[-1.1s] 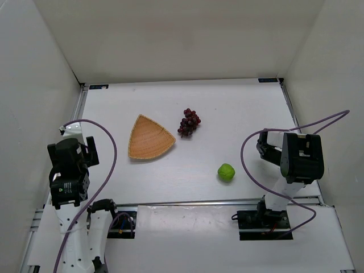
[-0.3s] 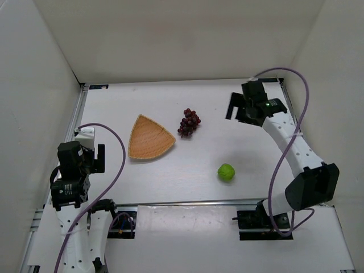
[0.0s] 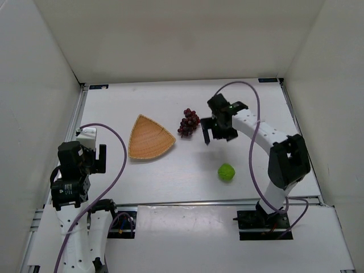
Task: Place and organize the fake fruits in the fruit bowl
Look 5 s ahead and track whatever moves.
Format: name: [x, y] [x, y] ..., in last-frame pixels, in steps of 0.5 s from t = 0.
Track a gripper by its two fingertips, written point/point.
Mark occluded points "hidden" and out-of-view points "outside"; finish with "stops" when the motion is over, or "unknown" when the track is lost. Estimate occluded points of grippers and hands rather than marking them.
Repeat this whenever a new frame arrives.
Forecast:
green round fruit: [226, 172] [226, 172] [209, 154] [147, 128] [141, 141] [146, 140] [148, 140] [148, 141] [146, 141] [146, 142] [149, 142]
dark red grape bunch: [189, 123] [189, 123] [189, 123] [189, 123] [189, 123] [189, 123] [189, 123] [185, 117] [177, 104] [140, 111] [139, 128]
robot's left gripper: [76, 158]/[100, 159] [78, 160]/[101, 161] [78, 161]/[102, 162] [79, 160]/[102, 162] [80, 158]/[102, 161] [102, 116]/[121, 125] [178, 107]/[190, 117] [183, 123]/[193, 130] [184, 110]/[191, 115] [132, 114]/[139, 118] [128, 118]/[143, 127]
robot's right gripper: [208, 143]/[227, 140] [216, 174]/[235, 172] [199, 152]/[213, 149] [141, 133]/[154, 130] [144, 134]/[161, 130] [225, 121]/[244, 127] [245, 131]/[263, 140] [248, 133]/[267, 141] [247, 132]/[266, 140] [243, 138]/[262, 146] [239, 139]/[258, 146]

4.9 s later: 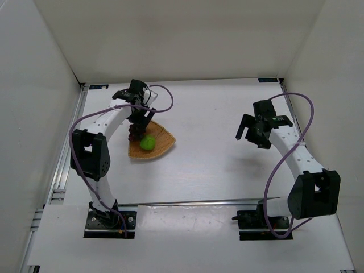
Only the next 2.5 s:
green round fruit: [147, 143] [157, 140] stops
dark red grape bunch: [138, 127] [143, 134] stops
robot's left gripper: [128, 119]/[143, 127] [116, 104]/[135, 113] [76, 153]/[98, 156] [71, 180]/[92, 180] [75, 179]/[96, 180] [75, 180]/[96, 181]
robot's right gripper: [239, 139]/[258, 146] [236, 137]/[255, 144] [210, 138]/[227, 144] [200, 133]/[216, 140] [188, 135]/[204, 142] [179, 133]/[190, 140]

